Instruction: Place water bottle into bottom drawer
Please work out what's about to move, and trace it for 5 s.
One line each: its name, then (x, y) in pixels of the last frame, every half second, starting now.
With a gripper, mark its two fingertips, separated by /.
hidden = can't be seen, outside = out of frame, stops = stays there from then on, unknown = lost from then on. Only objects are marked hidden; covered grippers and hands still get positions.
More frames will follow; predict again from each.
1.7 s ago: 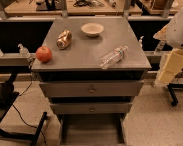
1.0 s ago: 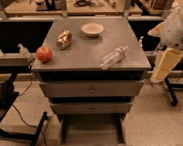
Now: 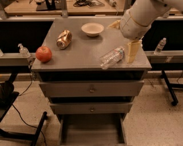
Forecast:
clear plastic water bottle: (113, 57) (113, 57) (113, 57) (113, 58) (125, 56) (139, 58) (147, 70) (144, 74) (137, 84) (132, 91) (135, 93)
robot gripper with yellow fingers: (107, 27)/(129, 62) (104, 37)/(124, 67) (101, 46)/(120, 71) (101, 56)/(111, 69) (111, 54)/(119, 66) (124, 53)/(129, 66) (132, 60)/(133, 73) (132, 63)/(131, 76) (129, 73)/(126, 85) (127, 80)/(124, 91) (131, 82)/(127, 93)

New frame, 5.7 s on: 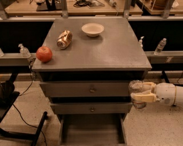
clear plastic water bottle: (138, 95) (123, 98) (118, 101) (118, 107) (116, 111) (114, 111) (111, 118) (111, 121) (109, 128) (108, 136) (106, 144)
robot gripper with yellow fingers: (135, 85)/(131, 96) (120, 90)/(117, 100) (115, 93)/(113, 105) (115, 100)/(113, 111) (114, 103)/(111, 116) (113, 104)/(110, 117) (109, 111)/(108, 123) (108, 115)/(108, 127) (107, 122)/(107, 133) (106, 129)/(106, 139) (104, 137)/(105, 145)

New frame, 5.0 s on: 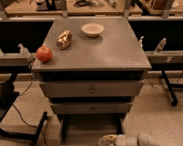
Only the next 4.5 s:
clear plastic water bottle: (106, 144) (106, 144) (106, 141) (103, 134) (98, 129) (93, 128) (90, 127) (89, 127) (88, 127) (88, 128)
robot gripper with yellow fingers: (104, 137)/(105, 145) (104, 137)/(105, 145) (104, 134)/(104, 145) (99, 127)/(99, 139) (93, 123)/(93, 134) (87, 122)/(87, 131) (86, 120)/(85, 132) (87, 116)/(86, 133) (88, 118)/(86, 133) (88, 120)/(87, 132)

